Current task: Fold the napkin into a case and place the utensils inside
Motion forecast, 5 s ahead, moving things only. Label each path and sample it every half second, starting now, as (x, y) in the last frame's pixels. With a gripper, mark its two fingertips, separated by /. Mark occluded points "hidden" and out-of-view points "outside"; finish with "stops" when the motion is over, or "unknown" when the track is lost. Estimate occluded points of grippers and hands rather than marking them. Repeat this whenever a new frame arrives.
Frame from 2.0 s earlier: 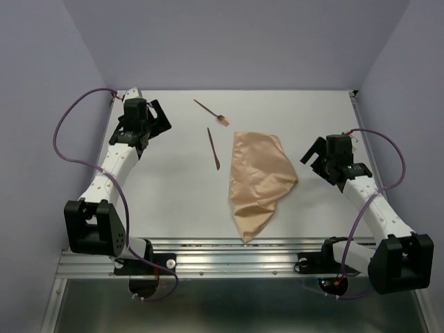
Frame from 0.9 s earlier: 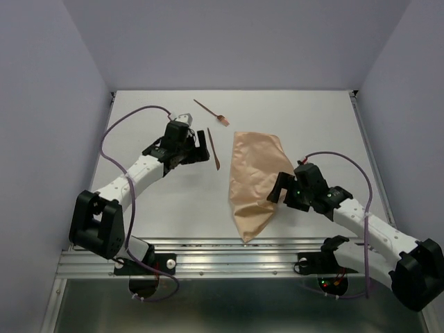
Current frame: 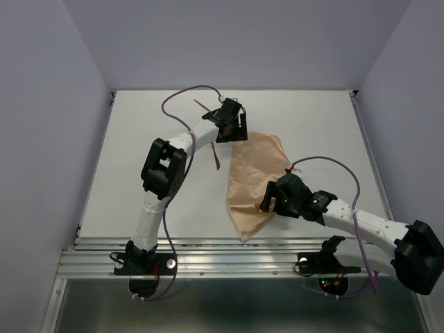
peach cloth napkin: (257, 179) (257, 179) (256, 182) (253, 186) (255, 172) (265, 125) (262, 148) (259, 171) (259, 163) (255, 137) (256, 137)
left gripper: (231, 142)/(246, 139) (237, 135)/(247, 134) (234, 136)/(238, 135) (222, 140)/(225, 139) (215, 128)/(219, 127) (214, 87)/(217, 83) (204, 124)/(207, 121) (194, 162)/(196, 159) (197, 157)/(199, 155) (203, 133)/(205, 131) (207, 139)/(209, 136)
right gripper: (262, 210)/(277, 214) (264, 210)/(278, 214) (263, 210)/(277, 214) (263, 209)/(274, 213) (276, 187)/(279, 190) (294, 130)/(298, 133) (291, 164)/(299, 169) (287, 198)/(300, 205) (287, 174)/(300, 181) (284, 140)/(296, 148) (287, 158)/(300, 167)

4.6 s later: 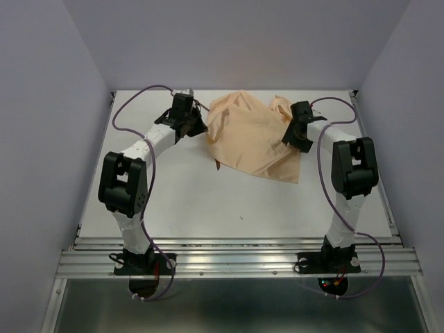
peach cloth napkin: (256, 137) (256, 137) (255, 136) (255, 135) (256, 137) (256, 141) (257, 144) (258, 144) (275, 118) (271, 125) (269, 147)
left gripper: (205, 133)/(207, 130) (207, 140)/(209, 137) (209, 146)/(211, 144) (209, 146)/(211, 144) (209, 147)/(211, 144) (207, 152)/(209, 149) (206, 153)/(208, 150) (206, 147)/(208, 144) (198, 72)/(201, 70) (171, 72)/(171, 69) (172, 81)/(172, 77)
right gripper: (283, 142)/(297, 150) (288, 163)/(301, 171) (291, 177)/(302, 186) (290, 171)/(297, 177) (293, 178)/(298, 182) (293, 179)/(297, 183) (295, 179)/(299, 182) (300, 174)/(304, 177) (338, 93)/(336, 98) (381, 88)/(380, 93) (388, 94)/(386, 99)

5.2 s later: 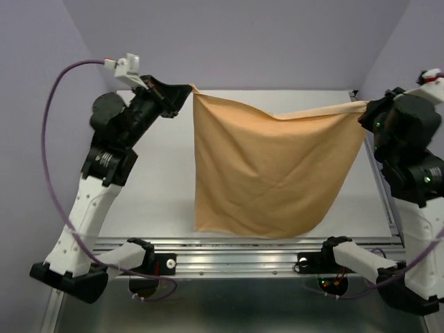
peach cloth napkin: (269, 164) (268, 180) (266, 168) (263, 164) (261, 163) (260, 176) (260, 180) (261, 183) stops
left gripper: (191, 89)/(191, 86) (214, 119)/(216, 117) (213, 113)/(216, 110) (208, 111)/(210, 108) (202, 117)/(204, 114) (198, 143)/(200, 141) (200, 165)/(202, 162) (202, 179)/(204, 176) (201, 182)/(206, 179) (198, 183)/(208, 180) (204, 175)/(211, 172)
right gripper: (368, 103)/(366, 108) (314, 125)/(316, 128) (306, 121)/(309, 123) (308, 118)/(311, 121) (311, 123)/(314, 125) (316, 153)/(318, 156) (320, 165)/(322, 168) (322, 170)/(324, 173) (321, 172)/(325, 176) (319, 173)/(326, 179) (318, 173)/(324, 180)

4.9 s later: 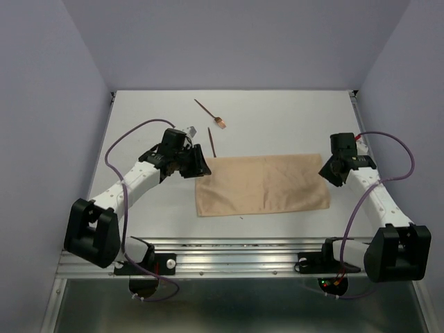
peach cloth napkin: (261, 185) (261, 185) (257, 189) (255, 191) (254, 192) (252, 193) (252, 193) (252, 193) (251, 192) (248, 190) (237, 184)
copper knife: (214, 150) (214, 150) (213, 150) (212, 151) (212, 151) (207, 150) (181, 134) (170, 125) stops
left gripper: (203, 176)/(211, 173) (210, 170)/(213, 169) (203, 178)/(207, 176) (205, 167)/(208, 166) (207, 156)/(210, 156) (205, 145)/(208, 145) (179, 131)/(182, 130) (172, 124)/(178, 122) (189, 139)/(203, 136) (205, 173)/(219, 172) (196, 166)/(209, 165)
right gripper: (319, 173)/(326, 180) (312, 173)/(317, 179) (307, 177)/(312, 182) (307, 174)/(312, 179) (307, 171)/(312, 176) (307, 168)/(313, 174) (308, 171)/(314, 177) (309, 178)/(316, 184) (304, 188)/(312, 194) (298, 182)/(306, 187) (294, 189)/(307, 198)

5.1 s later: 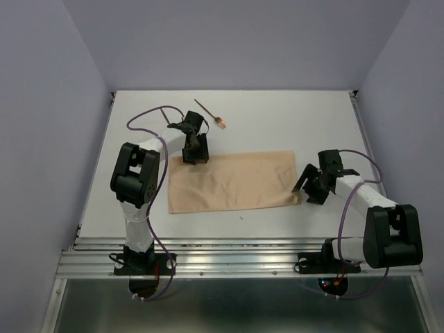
left gripper: (193, 164)/(207, 163) (195, 164)/(208, 163) (197, 163)/(210, 162) (200, 163)/(212, 161) (212, 160)/(224, 159) (220, 158)/(231, 157) (225, 157)/(234, 154) (226, 156)/(235, 155) (215, 155)/(223, 154) (198, 154)/(207, 152) (180, 154)/(192, 149)
right gripper: (293, 191)/(307, 201) (289, 187)/(297, 192) (289, 179)/(299, 185) (293, 185)/(300, 191) (270, 172)/(277, 177) (254, 163)/(260, 166) (244, 156)/(249, 158) (274, 155)/(279, 157) (283, 155)/(288, 157) (287, 155)/(292, 157) (291, 154)/(296, 157)

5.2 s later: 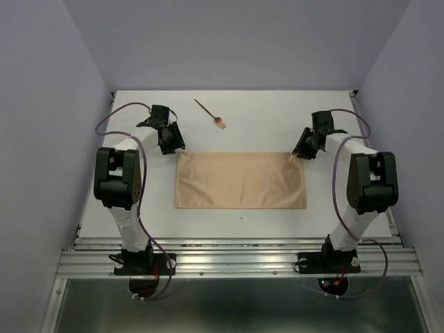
left gripper: (173, 153)/(185, 148) (169, 156)/(181, 150) (169, 173)/(181, 166) (174, 178)/(185, 171) (178, 180)/(187, 173) (178, 179)/(187, 173) (178, 179)/(187, 173) (181, 178)/(190, 173) (191, 176)/(200, 171) (198, 178)/(207, 173) (209, 180)/(218, 176)
right gripper: (292, 153)/(298, 157) (298, 168)/(307, 174) (299, 178)/(310, 184) (298, 180)/(308, 185) (299, 181)/(308, 186) (299, 182)/(306, 186) (298, 181)/(302, 184) (291, 178)/(295, 181) (273, 164)/(277, 166) (242, 169)/(246, 170) (232, 172)/(235, 173)

